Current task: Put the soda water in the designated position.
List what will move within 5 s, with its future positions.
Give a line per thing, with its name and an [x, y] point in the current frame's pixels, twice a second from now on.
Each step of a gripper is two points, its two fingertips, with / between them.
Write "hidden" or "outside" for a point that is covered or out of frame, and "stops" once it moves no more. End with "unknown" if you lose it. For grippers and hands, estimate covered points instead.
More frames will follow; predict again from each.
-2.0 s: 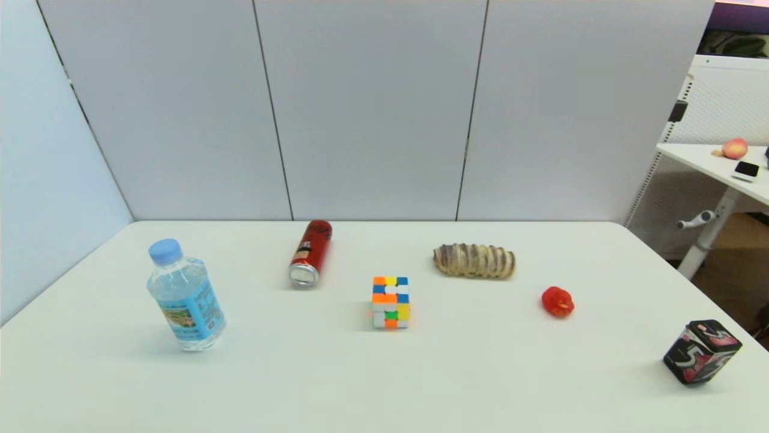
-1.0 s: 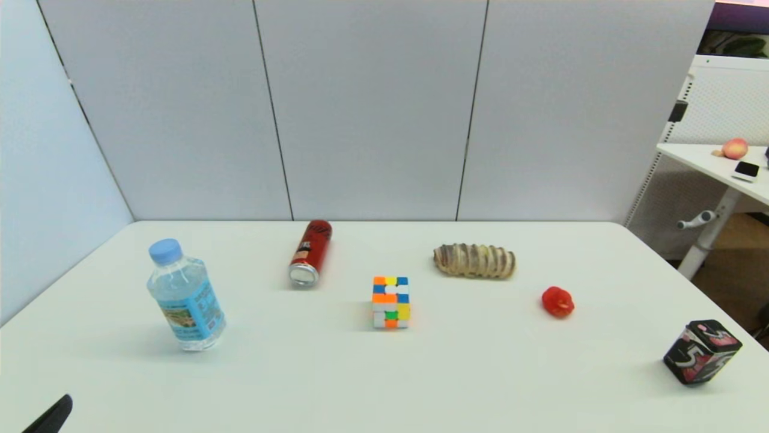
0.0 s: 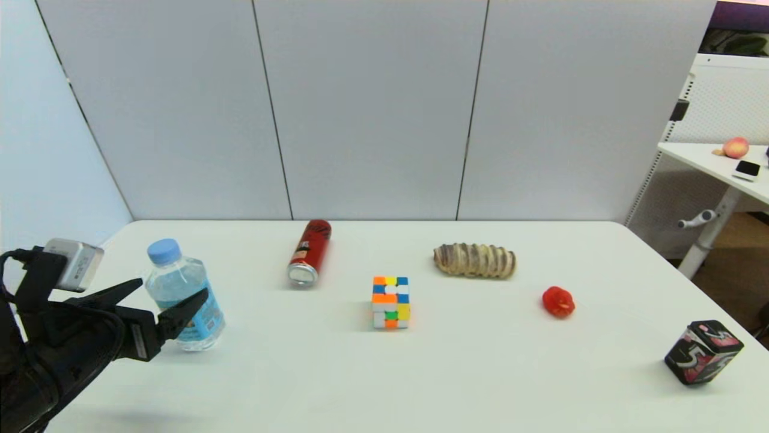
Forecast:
clear water bottle with blue cap and label: [186, 300] [186, 300] [186, 300] [186, 300] [186, 300] [186, 300] [186, 300] [186, 300] [178, 300] [177, 293] [182, 270]
black robot gripper: [142, 280]/[207, 290] [150, 278]/[213, 286] [152, 277]/[217, 284] [153, 273]/[218, 279] [153, 268]/[219, 273] [153, 266]/[220, 270] [153, 267]/[220, 271] [153, 268]/[220, 272] [153, 271]/[211, 271] [158, 272]/[206, 271] [163, 251]/[210, 250]

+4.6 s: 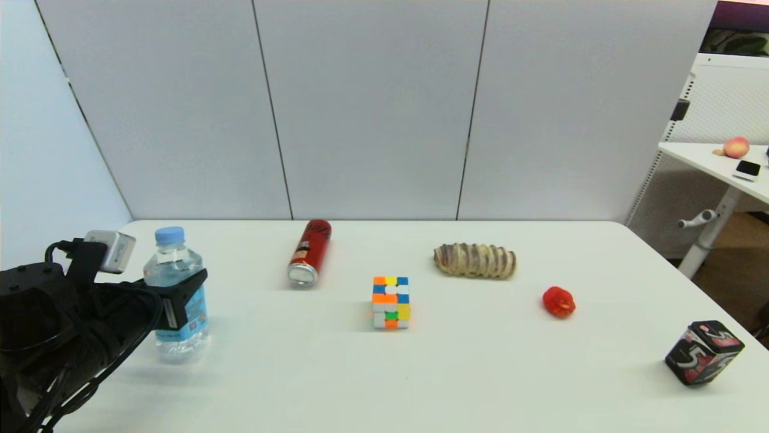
clear water bottle with blue cap and label: [177, 292] [183, 264] [249, 219] [323, 187] [361, 195] [398, 204] [402, 215] stops
black robot gripper: [159, 272]/[205, 271] [164, 246]/[211, 245] [231, 201]/[277, 201] [307, 170]/[351, 173] [345, 182]/[385, 184] [384, 193]/[419, 195] [390, 203]/[424, 206] stops

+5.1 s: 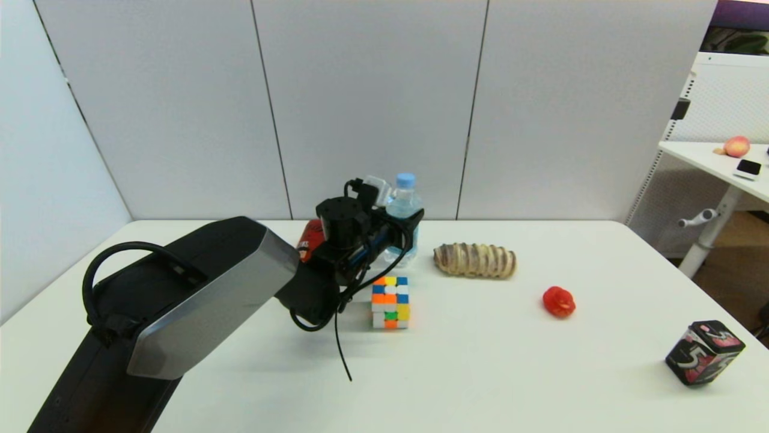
black robot gripper: [390, 208]/[424, 210] [384, 207]/[430, 209] [294, 224]/[345, 237] [198, 243]/[254, 266] [102, 261]/[163, 296] [3, 336]/[80, 355] [6, 404]/[84, 422] [1, 423]/[75, 432] outside outside outside

